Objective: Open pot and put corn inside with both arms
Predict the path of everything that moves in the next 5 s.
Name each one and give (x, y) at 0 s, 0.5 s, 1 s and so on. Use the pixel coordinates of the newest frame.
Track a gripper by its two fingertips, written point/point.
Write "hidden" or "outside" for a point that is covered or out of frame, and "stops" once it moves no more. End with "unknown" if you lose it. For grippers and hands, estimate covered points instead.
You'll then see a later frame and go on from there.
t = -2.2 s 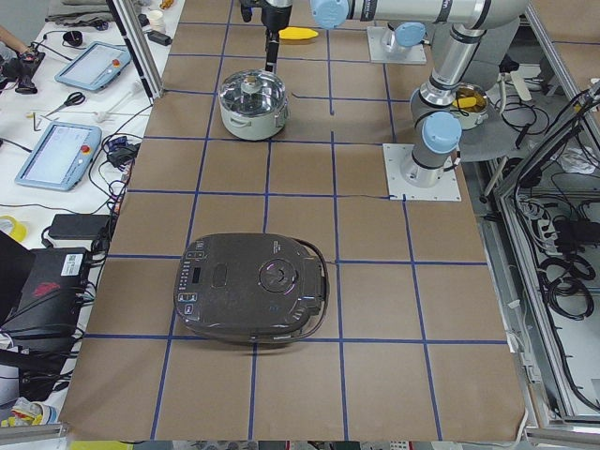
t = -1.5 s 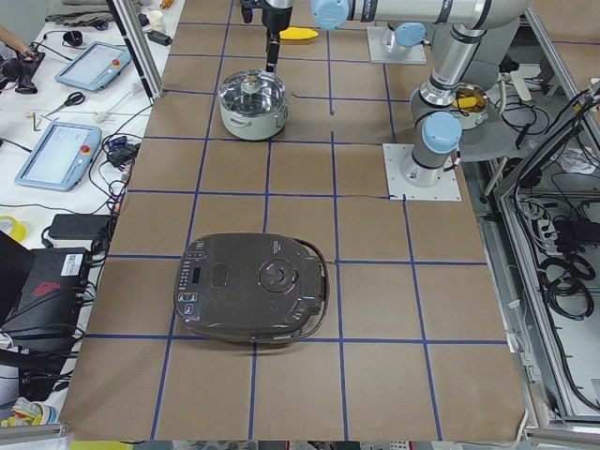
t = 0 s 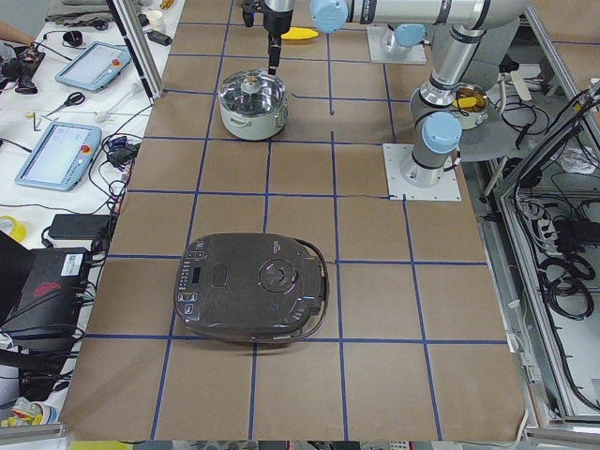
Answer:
glass pot lid: (252, 91) (252, 91) (252, 91) (252, 91) (252, 91) (252, 91) (251, 96) (250, 103) (249, 118) (247, 155) (246, 190)
yellow corn cob: (297, 34) (297, 34) hidden hidden hidden hidden hidden hidden (268, 22) (260, 39) (251, 57)
robot's left gripper: (271, 77)/(270, 59) (268, 80)/(266, 62) (254, 81)/(252, 63) (247, 90)/(247, 74) (247, 94)/(247, 78) (247, 94)/(248, 83) (246, 87)/(246, 79) (241, 85)/(241, 76) (244, 110)/(244, 99) (242, 159)/(242, 148) (240, 191)/(240, 180)
robot's right gripper: outside outside (284, 2)/outside (288, 21)/(288, 10) (293, 35)/(291, 24) (292, 41)/(290, 30) (293, 44)/(291, 34) (290, 41)/(289, 36) (271, 25)/(272, 19) (251, 31)/(254, 26) (245, 67)/(248, 62)

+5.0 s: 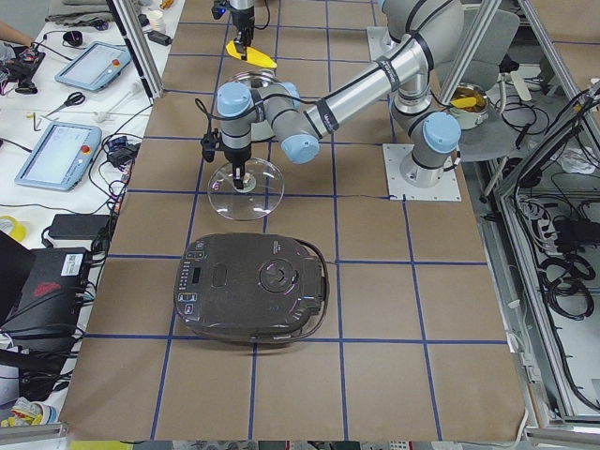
yellow corn cob: (251, 55) (253, 79) (253, 91) (253, 98) (252, 103) (252, 104) hidden hidden hidden (252, 104) (252, 104)
robot's left gripper: (240, 190)/(241, 178) (240, 201)/(241, 190) (240, 202)/(241, 190) (239, 201)/(241, 189) (239, 196)/(240, 185) (237, 188)/(239, 178) (239, 192)/(241, 182) (238, 193)/(239, 174) (235, 152)/(237, 132) (250, 85)/(251, 66) (270, 75)/(270, 56)
robot's right gripper: (245, 65)/(248, 60) (247, 86)/(248, 80) (249, 101)/(249, 95) (250, 106)/(249, 100) (250, 105)/(249, 91) (250, 81)/(250, 67) (253, 37)/(257, 24) (276, 9)/outside outside stops

